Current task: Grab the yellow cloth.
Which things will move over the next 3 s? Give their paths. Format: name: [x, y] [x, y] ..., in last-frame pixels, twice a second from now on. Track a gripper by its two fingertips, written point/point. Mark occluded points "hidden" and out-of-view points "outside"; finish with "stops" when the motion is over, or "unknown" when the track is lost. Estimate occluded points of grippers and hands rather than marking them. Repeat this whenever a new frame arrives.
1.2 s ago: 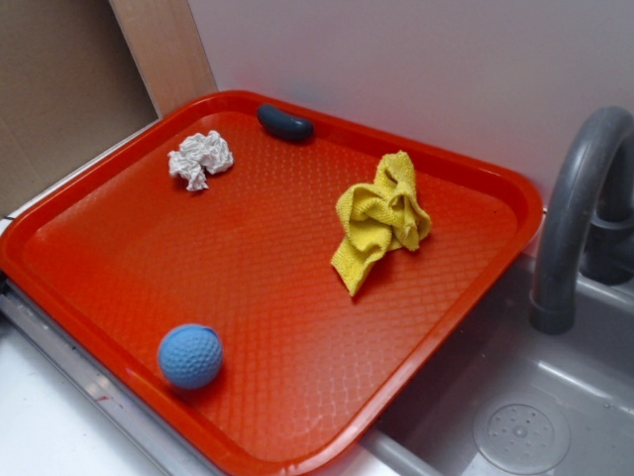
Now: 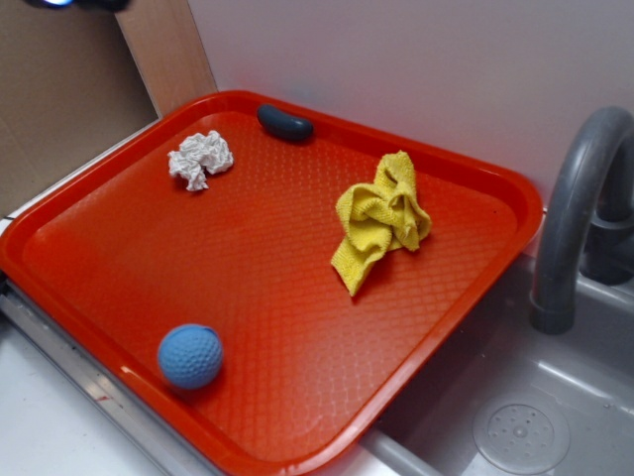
yellow cloth: [380, 218] [380, 218] [380, 218] [373, 215] [303, 152] [233, 89] [191, 52]
robot's right gripper: [70, 8]/[118, 12] [235, 87]/[297, 91] [329, 177]/[390, 194] [364, 210]/[420, 235] [354, 209]/[383, 224] [280, 99]/[293, 105] [136, 4]/[143, 9]

